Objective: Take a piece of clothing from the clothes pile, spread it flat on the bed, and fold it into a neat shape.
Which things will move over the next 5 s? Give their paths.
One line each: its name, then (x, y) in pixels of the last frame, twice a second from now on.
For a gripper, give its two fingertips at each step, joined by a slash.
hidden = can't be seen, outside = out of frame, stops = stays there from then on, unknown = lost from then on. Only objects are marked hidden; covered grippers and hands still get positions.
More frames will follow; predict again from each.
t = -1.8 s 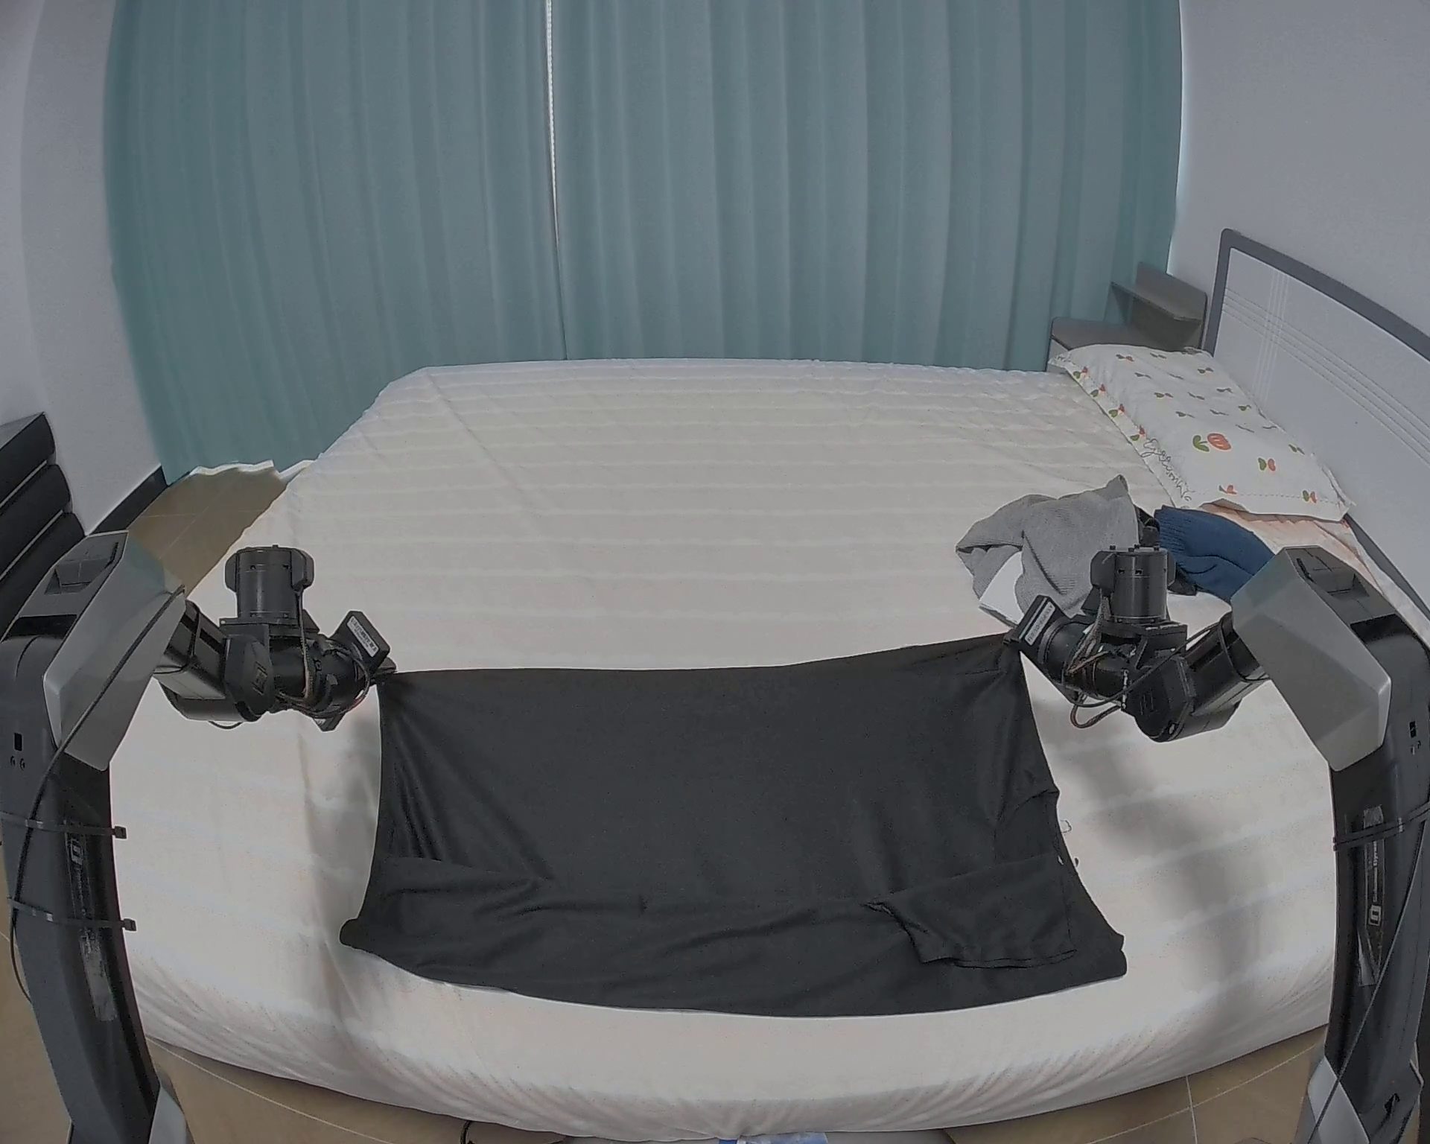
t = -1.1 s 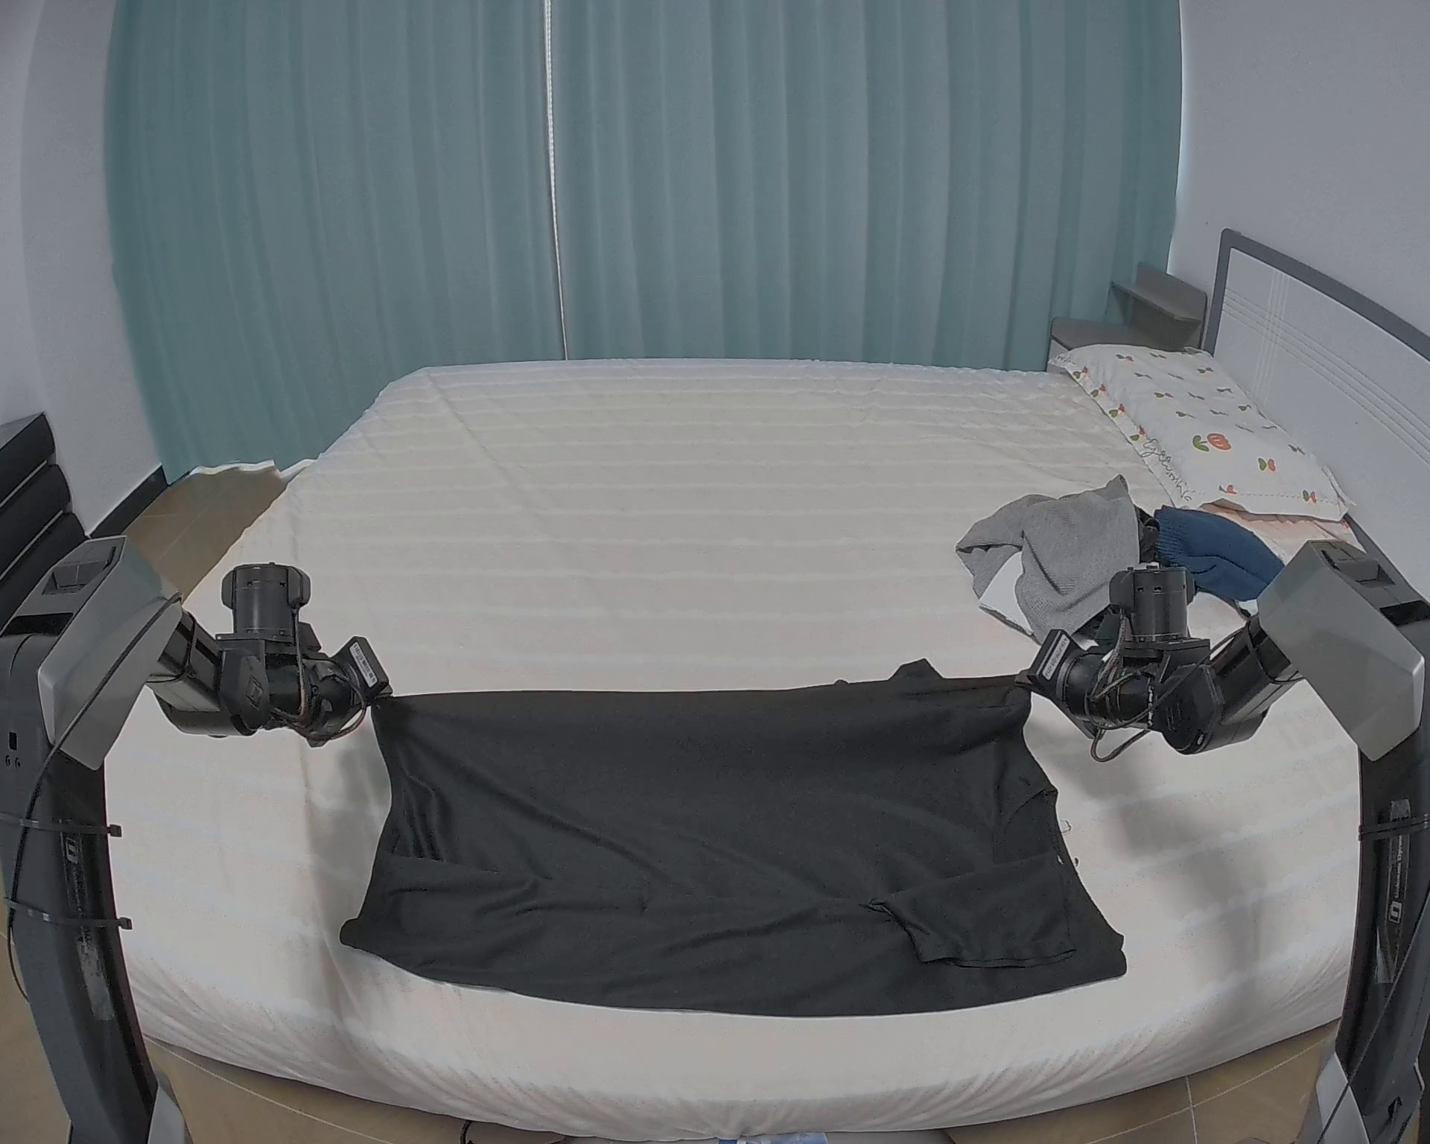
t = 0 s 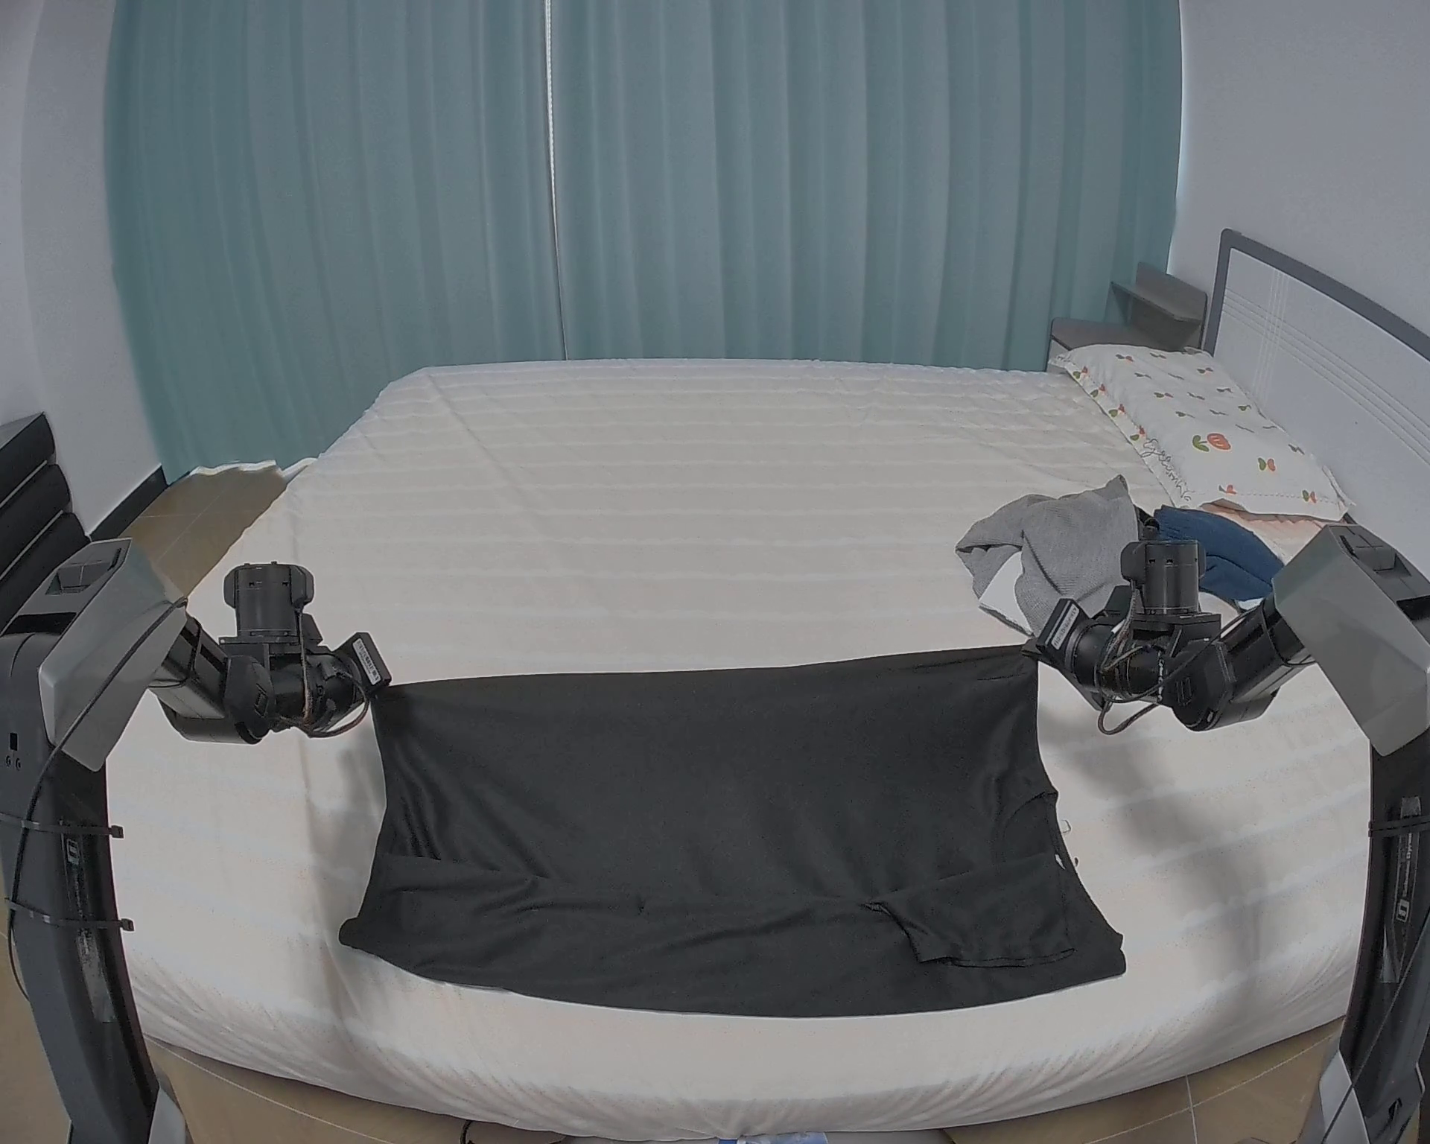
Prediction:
black T-shirt: (733, 836) (739, 865) (744, 886) stops
robot's left gripper: (379, 688)/(383, 685) (373, 754)/(377, 752) (368, 831)/(373, 830) (367, 855)/(372, 854) (321, 847)/(401, 830) (344, 805)/(411, 756) (341, 873)/(412, 820) (364, 872)/(407, 834) (368, 812)/(372, 808) (370, 803)/(374, 799) (372, 784)/(376, 780)
robot's right gripper: (1036, 642)/(1039, 645) (1056, 715)/(1059, 717) (1060, 796)/(1064, 797) (1060, 828)/(1064, 830) (1034, 774)/(1100, 813) (1029, 728)/(1075, 801) (1037, 725)/(1080, 808) (1027, 765)/(1070, 852) (992, 779)/(1037, 868) (980, 783)/(1027, 867) (1006, 807)/(1008, 812)

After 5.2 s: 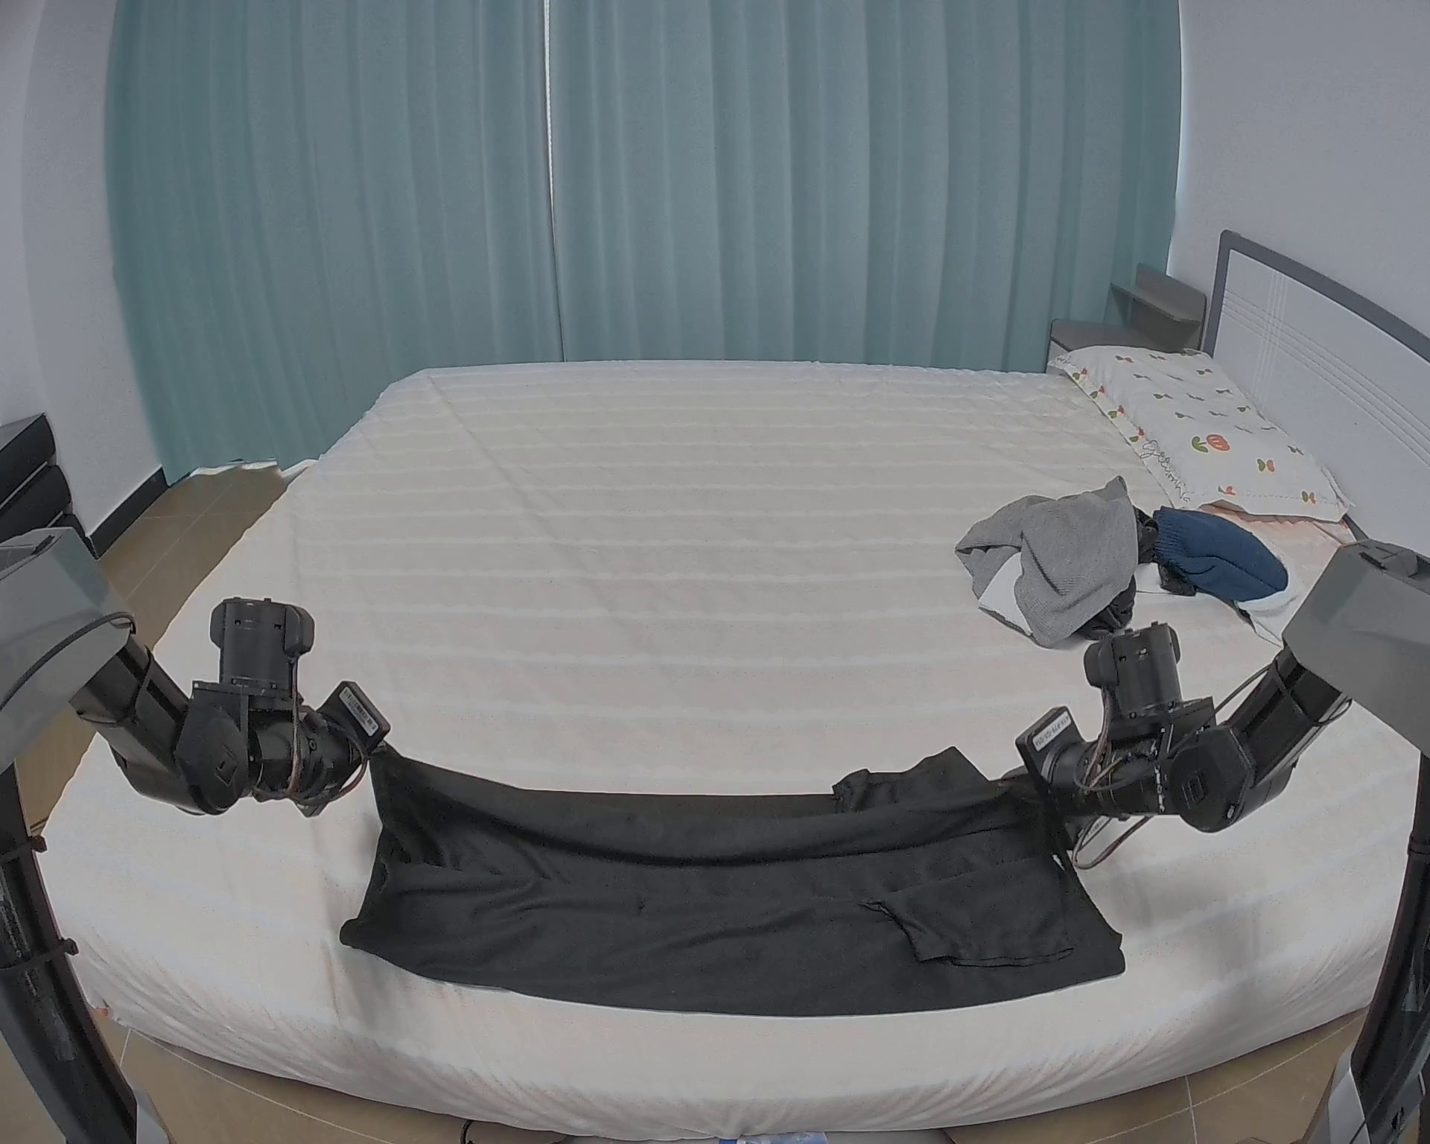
black T-shirt: (737, 880) (726, 833) (734, 857) (741, 880) stops
robot's left gripper: (375, 738)/(379, 734) (379, 672)/(382, 667) (378, 811)/(383, 808) (375, 856)/(380, 854) (331, 873)/(415, 841) (321, 799)/(396, 748) (368, 804)/(433, 747) (398, 783)/(401, 780) stops
robot's right gripper: (1011, 757)/(1013, 762) (1015, 654)/(1017, 658) (1023, 798)/(1026, 802) (1017, 836)/(1021, 839) (994, 799)/(1059, 857) (1031, 706)/(1082, 785) (1040, 716)/(1083, 797) (1038, 734)/(1083, 809) (1029, 746)/(1063, 798) (1049, 766)/(1052, 770) (1031, 735)/(1072, 803)

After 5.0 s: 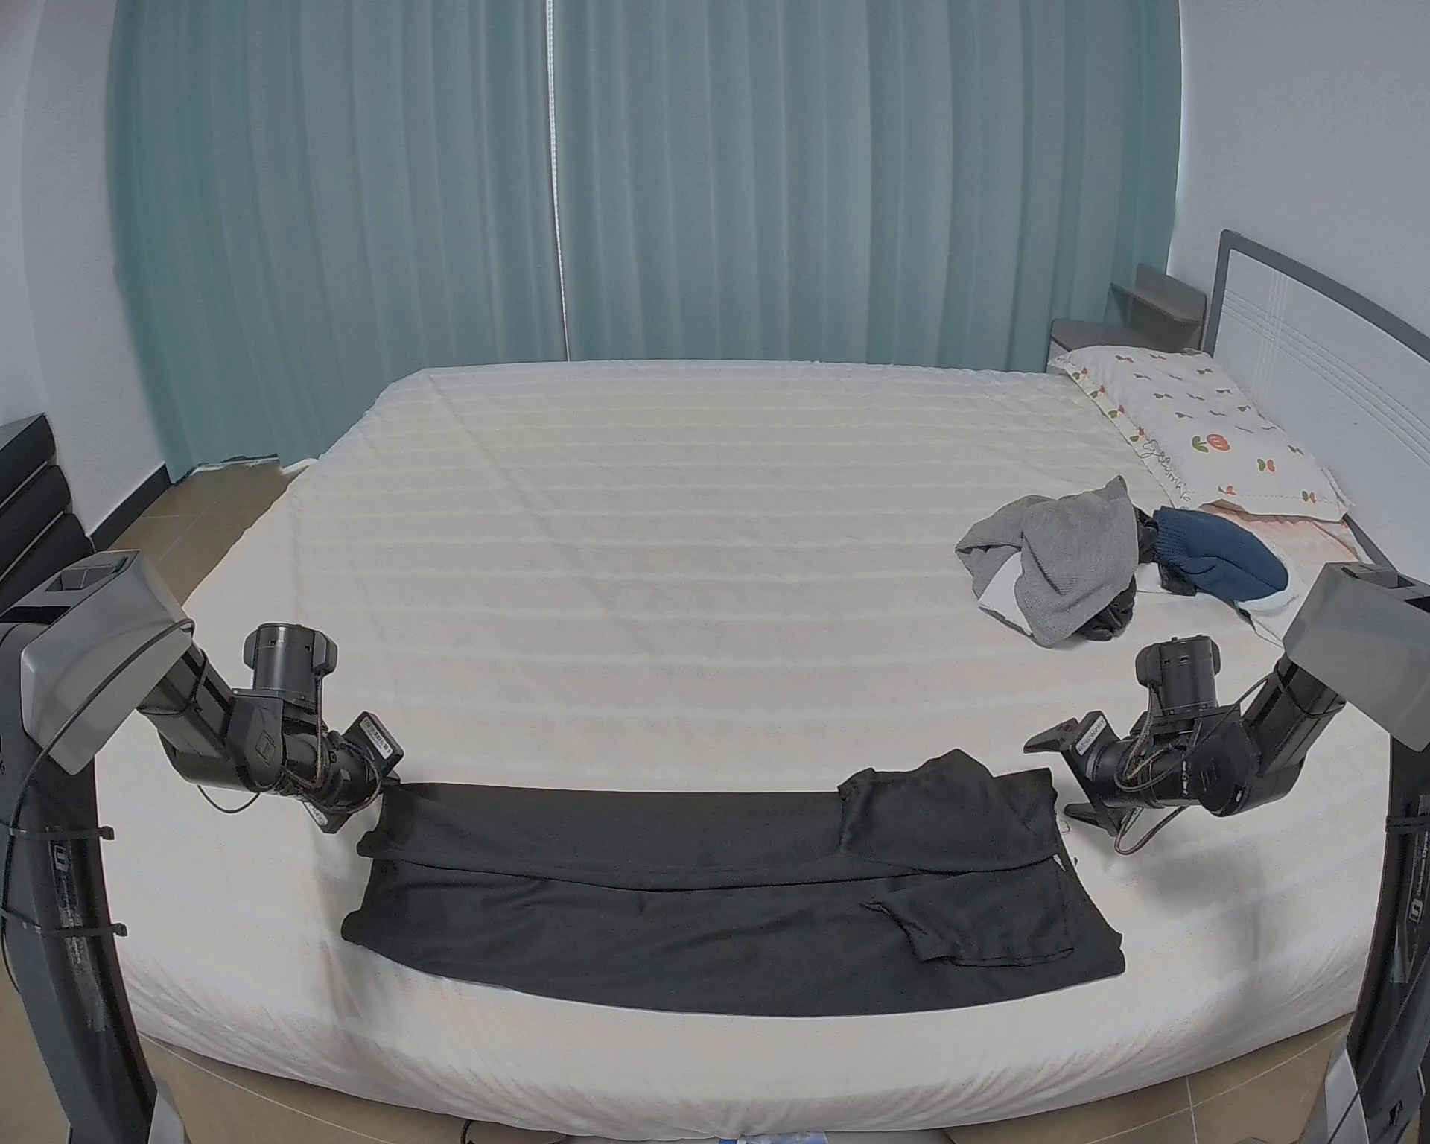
black T-shirt: (744, 889) (744, 889) (744, 878) (740, 813) stops
robot's left gripper: (393, 784)/(396, 780) (372, 810)/(419, 758) (356, 839)/(414, 771) (349, 857)/(410, 792) (369, 850)/(426, 795) (372, 858)/(376, 855) (363, 867)/(374, 859) (336, 830)/(403, 772) (387, 799)/(457, 754) (397, 815)/(460, 778) (401, 791)/(405, 789)
robot's right gripper: (1031, 735)/(1072, 803) (1039, 736)/(1083, 809) (1047, 750)/(1087, 825) (1047, 753)/(1088, 828) (1046, 752)/(1087, 828) (1041, 758)/(1083, 833) (1041, 759)/(1083, 833) (1040, 760)/(1082, 834) (1030, 775)/(1075, 847) stops

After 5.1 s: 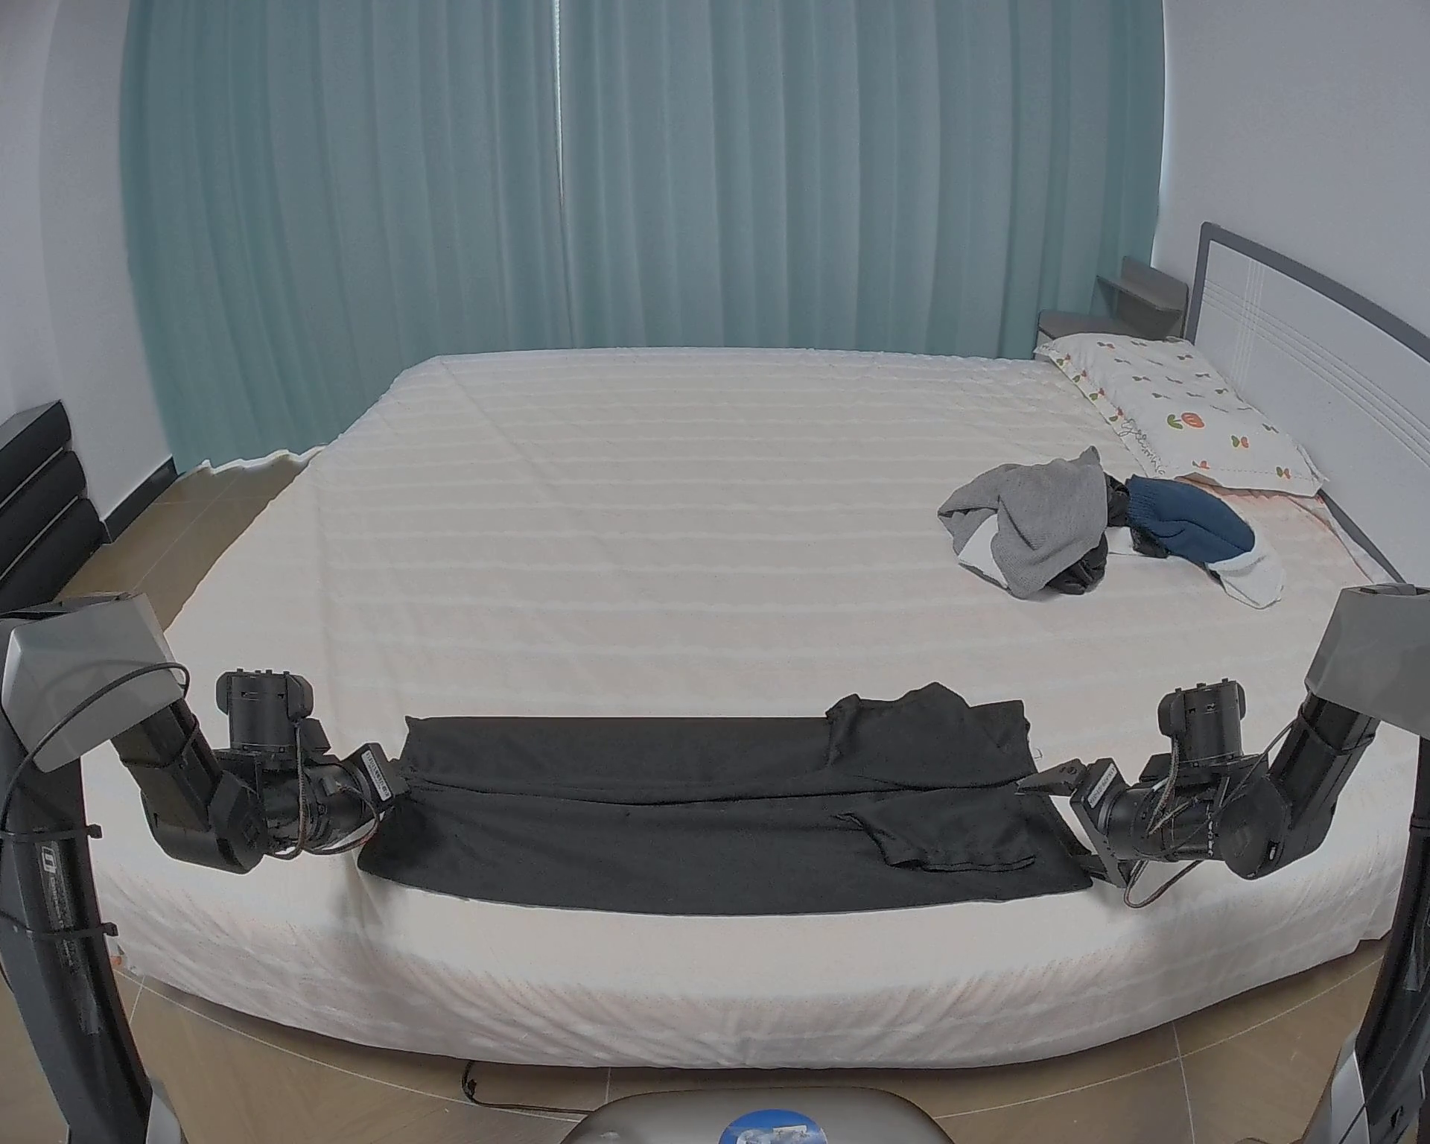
robot's left gripper: (399, 791)/(403, 788) (401, 795)/(405, 793) (366, 817)/(427, 766) (373, 767)/(420, 693) (427, 768)/(479, 697) (413, 786)/(472, 727) (384, 761)/(431, 689) (382, 756)/(422, 680) (388, 768)/(428, 693) stops
robot's right gripper: (1025, 780)/(1070, 851) (1028, 774)/(1072, 847) (1049, 750)/(1089, 826) (1051, 749)/(1091, 825) (1044, 758)/(1086, 833) (1040, 762)/(1083, 836) (1009, 766)/(1057, 840) (945, 765)/(993, 851) (927, 780)/(977, 862) (925, 772)/(972, 855) (952, 827)/(955, 831)

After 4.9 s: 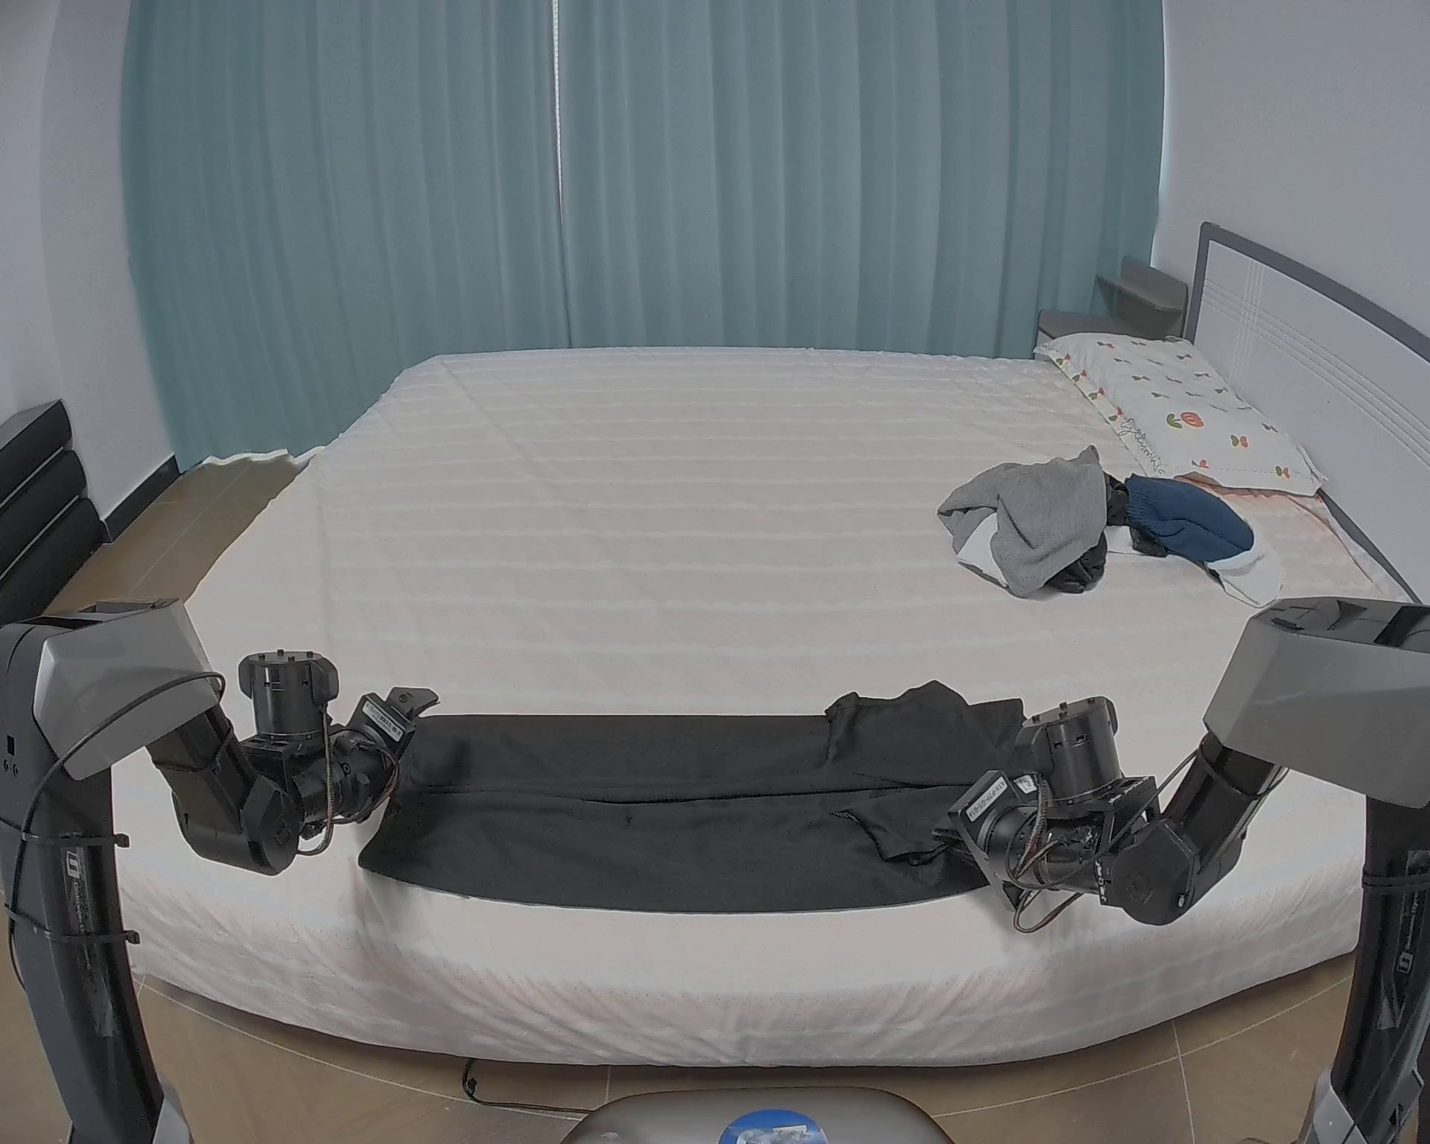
black T-shirt: (735, 804) (735, 804) (735, 804) (735, 804) (735, 804) (735, 808) (735, 828) (735, 846) stops
robot's left gripper: (391, 774)/(432, 700) (389, 776)/(431, 702) (390, 777)/(431, 703) (390, 777)/(431, 703) (390, 777)/(432, 704) (376, 758)/(418, 682) (371, 755)/(413, 679) (360, 795)/(427, 747) (384, 822)/(457, 793) (381, 832)/(457, 810) (399, 831)/(435, 820)
robot's right gripper: (947, 822)/(953, 831) (962, 842)/(965, 846) (946, 783)/(1005, 858) (921, 740)/(976, 818) (915, 788)/(973, 858) (977, 732)/(1025, 813) (998, 729)/(1043, 811) (1019, 729)/(1060, 812) (1033, 726)/(1070, 807) (1029, 733)/(1066, 814) (1026, 735)/(1063, 816)

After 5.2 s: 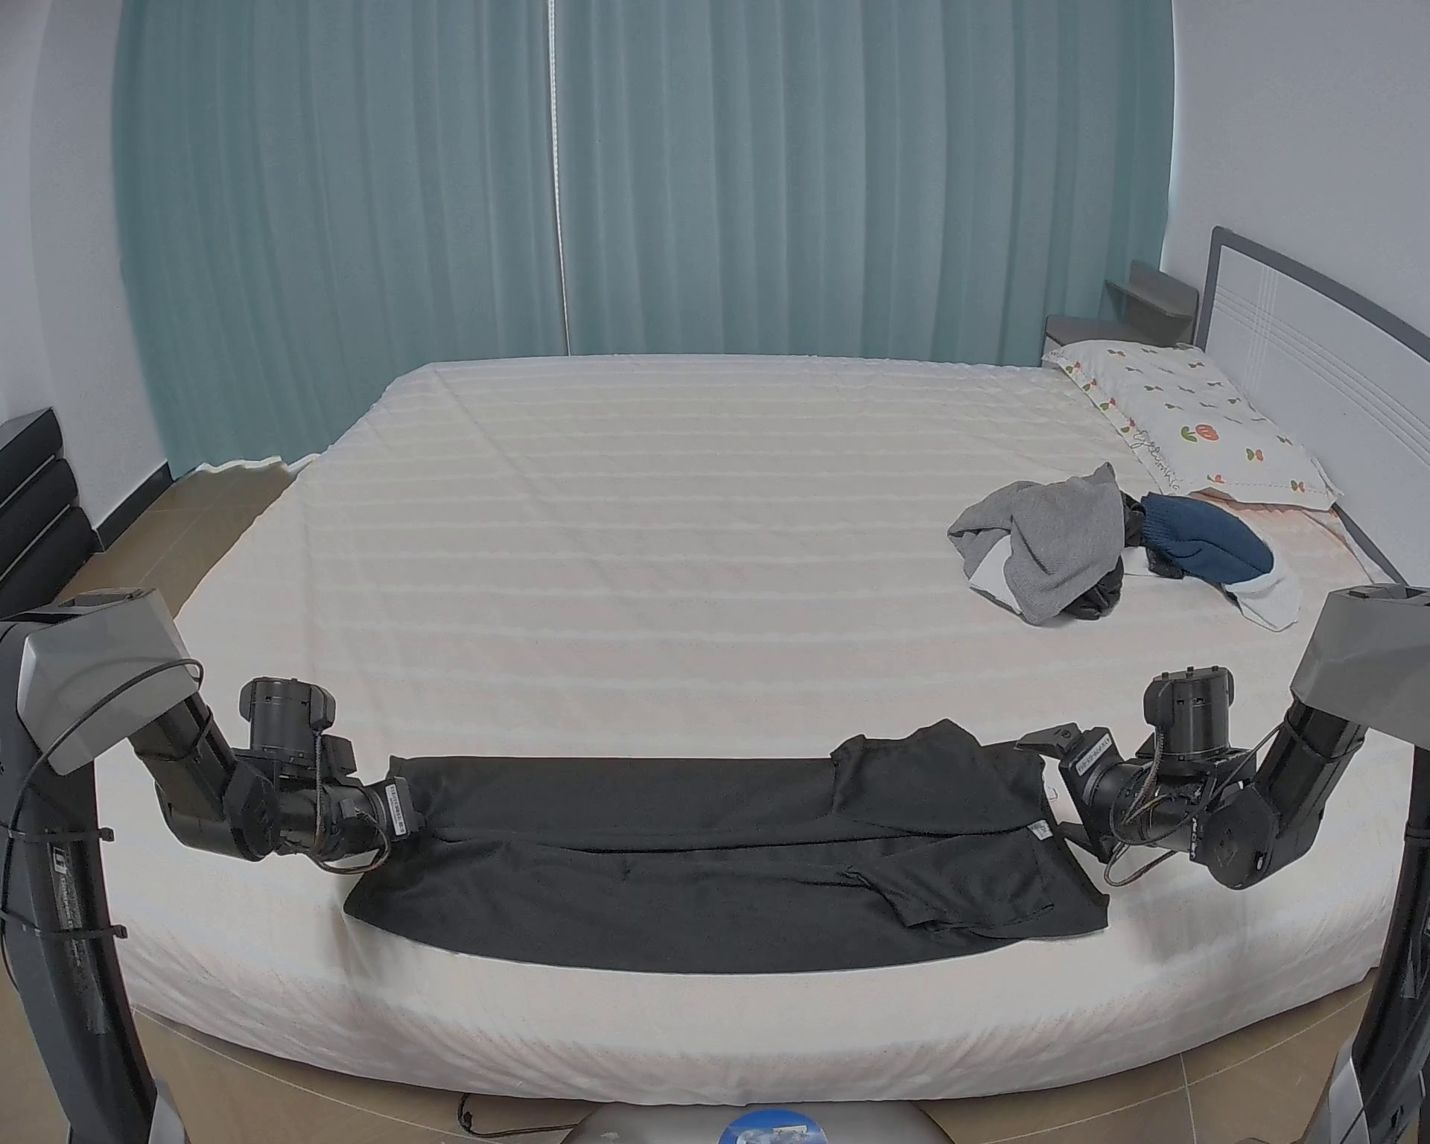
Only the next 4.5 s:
black T-shirt: (735, 854) (735, 849) (735, 829) (727, 823) (685, 826) (654, 831) (630, 838) (605, 845) stops
robot's left gripper: (413, 823)/(419, 822) (409, 811)/(415, 809) (421, 788)/(426, 785) (439, 761)/(444, 758) (494, 748)/(501, 744) (584, 722)/(591, 717) (669, 728)/(676, 723) (647, 772)/(736, 703) (571, 774)/(655, 699) (483, 796)/(549, 710)
robot's right gripper: (1025, 735)/(1063, 816) (1028, 734)/(1065, 814) (1042, 724)/(1077, 806) (1051, 725)/(1085, 806) (1054, 726)/(1086, 807) (1052, 726)/(1084, 807) (1043, 735)/(1078, 814) (1038, 743)/(1074, 822) (1027, 749)/(1064, 827) (982, 754)/(1035, 825)

